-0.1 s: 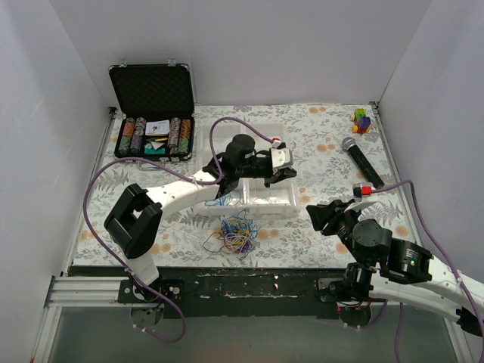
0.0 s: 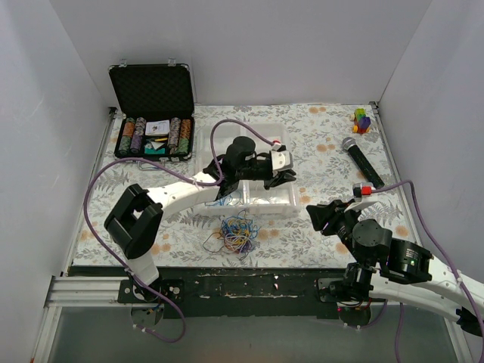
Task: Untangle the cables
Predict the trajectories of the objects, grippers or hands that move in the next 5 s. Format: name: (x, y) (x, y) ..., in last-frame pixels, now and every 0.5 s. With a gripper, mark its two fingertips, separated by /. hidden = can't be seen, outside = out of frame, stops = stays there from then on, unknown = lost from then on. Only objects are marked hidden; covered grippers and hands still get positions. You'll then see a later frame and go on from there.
robot's left gripper: (295, 175)/(295, 179) (283, 185)/(284, 190) (261, 152)/(262, 157) (240, 155)/(243, 161) (239, 157)/(241, 163) (239, 160)/(242, 166) (238, 161)/(240, 167) (235, 161)/(238, 167) (232, 163)/(235, 170) stops
robot's right gripper: (307, 206)/(316, 205) (306, 205)/(315, 205) (301, 198)/(321, 203) (298, 205)/(316, 209) (303, 208)/(318, 211) (310, 209)/(314, 210) (312, 191)/(312, 191) (282, 175)/(282, 175) (255, 157)/(255, 157) (259, 144)/(259, 144) (267, 127)/(267, 127)

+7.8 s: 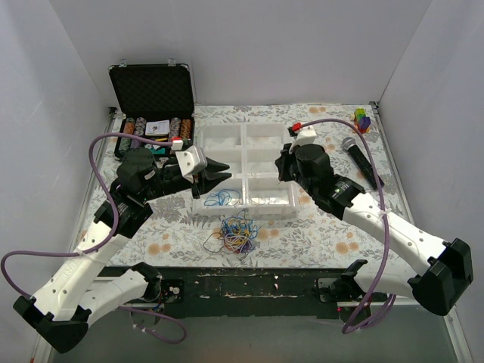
robot's right gripper: (277, 161)/(277, 161) (284, 184)/(284, 184) (279, 196)/(279, 196) (271, 189)/(271, 189) (267, 183)/(274, 181) (265, 175)/(271, 174) (264, 179)/(266, 178) (262, 181)/(266, 180) (275, 175)/(281, 174) (278, 186)/(278, 186) (276, 196)/(276, 196)

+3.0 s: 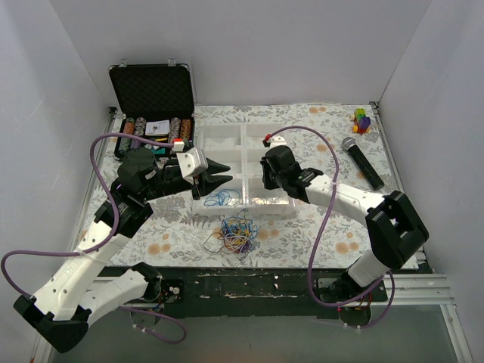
robot's left gripper: (230, 169)/(233, 176) (230, 170)/(232, 177) (230, 172)/(232, 179) (230, 172)/(232, 179) (230, 172)/(232, 179) (228, 184)/(231, 192) (220, 225)/(220, 229) (215, 242)/(215, 244) (216, 230)/(216, 231) (213, 234)/(215, 246) (215, 232)/(216, 234)
robot's right gripper: (264, 179)/(266, 178) (262, 181)/(266, 181) (275, 175)/(281, 174) (278, 185)/(278, 185) (276, 196)/(276, 196) (265, 180)/(272, 178) (256, 221)/(262, 217) (254, 220)/(260, 217) (237, 220)/(245, 216) (233, 222)/(241, 216) (231, 223)/(239, 218)

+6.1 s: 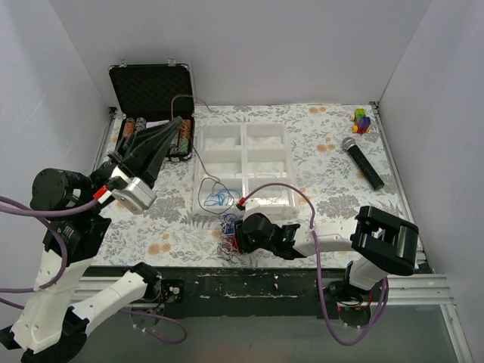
tangled multicoloured cable bundle: (235, 238) (238, 239) (243, 241) (245, 242) stops
thin dark brown cable: (202, 165) (207, 102) (233, 149) (234, 148) (234, 147) (231, 150) (229, 155) (227, 163) (223, 166) stops
thin blue cable: (234, 227) (238, 228) (242, 229) (244, 230) stops
robot's left gripper: (183, 117)/(184, 119) (182, 85)/(184, 87) (225, 114)/(226, 115) (224, 114)/(225, 115) (220, 119)/(220, 119) (220, 125)/(221, 126) (219, 136)/(220, 137) (217, 152)/(219, 156) (215, 149)/(223, 160) (226, 192)/(228, 213) (243, 223)/(244, 241)
robot's right gripper: (233, 243)/(238, 241) (244, 246)/(249, 244) (244, 232)/(249, 229) (250, 226)/(255, 222) (254, 224)/(259, 221) (257, 223)/(262, 220) (259, 223)/(264, 220) (261, 223)/(267, 220) (263, 223)/(268, 220) (260, 229)/(268, 226) (263, 232)/(271, 229)

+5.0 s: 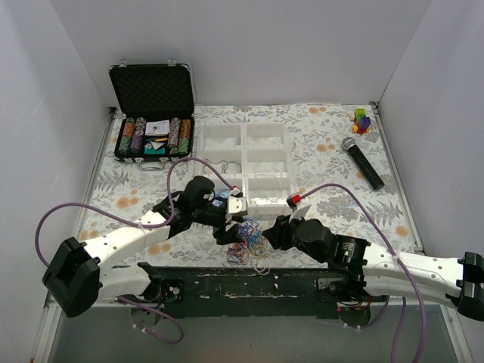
tangled multicoloured cable bundle: (247, 244) (247, 244) (247, 244) (247, 241) (239, 234) (228, 227) (224, 228) (225, 232) (226, 236) stops
thin blue cable: (246, 231) (246, 231) (247, 230) (253, 207) (244, 184) (229, 157) (224, 148) (225, 150) (227, 151) (213, 129) (196, 102)
robot's left gripper: (244, 223)/(244, 240) (245, 229)/(246, 234) (247, 224)/(247, 225) (255, 191)/(255, 192) (237, 158)/(238, 160) (220, 124)/(221, 126) (221, 140)/(221, 142) (227, 145)/(228, 147) (229, 139)/(229, 141) (183, 91)/(184, 93) (187, 85)/(189, 86)
robot's right gripper: (263, 232)/(271, 229) (264, 231)/(272, 228) (264, 233)/(271, 230) (258, 236)/(269, 231) (252, 236)/(262, 231) (249, 239)/(259, 235) (247, 229)/(258, 223) (228, 227)/(239, 219) (219, 228)/(227, 223) (228, 241)/(235, 237) (232, 242)/(239, 239)

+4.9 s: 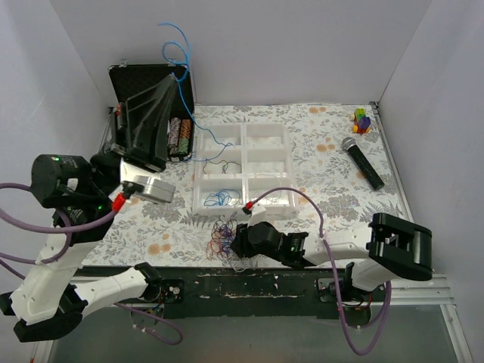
thin blue cable: (191, 94) (223, 142) (231, 155) (228, 165) (228, 174) (227, 186) (227, 188) (227, 193) stops
robot's left gripper: (177, 76)/(179, 77) (220, 120)/(220, 121) (225, 136)/(225, 137) (224, 142)/(224, 143) (227, 149)/(227, 150) (220, 177)/(220, 178) (220, 179)/(220, 180) (226, 205)/(226, 206) (226, 188)/(226, 200) (219, 218)/(218, 232) (221, 227)/(221, 240)
robot's right gripper: (231, 245)/(238, 242) (240, 228)/(247, 225) (259, 219)/(266, 216) (266, 222)/(274, 219) (267, 222)/(275, 220) (268, 222)/(275, 220) (268, 224)/(276, 222) (268, 224)/(276, 222) (267, 225)/(275, 223) (257, 232)/(265, 229) (238, 233)/(246, 229)

